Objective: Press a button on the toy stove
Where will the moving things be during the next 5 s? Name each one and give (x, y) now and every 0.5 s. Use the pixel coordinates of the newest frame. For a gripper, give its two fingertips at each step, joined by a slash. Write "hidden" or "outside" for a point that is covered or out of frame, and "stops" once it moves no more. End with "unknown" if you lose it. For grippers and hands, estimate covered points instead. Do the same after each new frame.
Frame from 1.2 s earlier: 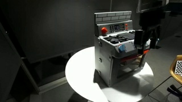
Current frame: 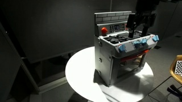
black robot gripper: (131, 38)/(143, 36) (125, 30)/(138, 30) (121, 23)/(134, 24) (123, 23)/(136, 23) (127, 24)/(140, 25) (128, 25)/(141, 26) (128, 25)/(140, 26) (127, 25)/(139, 26) (126, 25)/(139, 26) (127, 24)/(140, 25) (134, 22)/(148, 22)

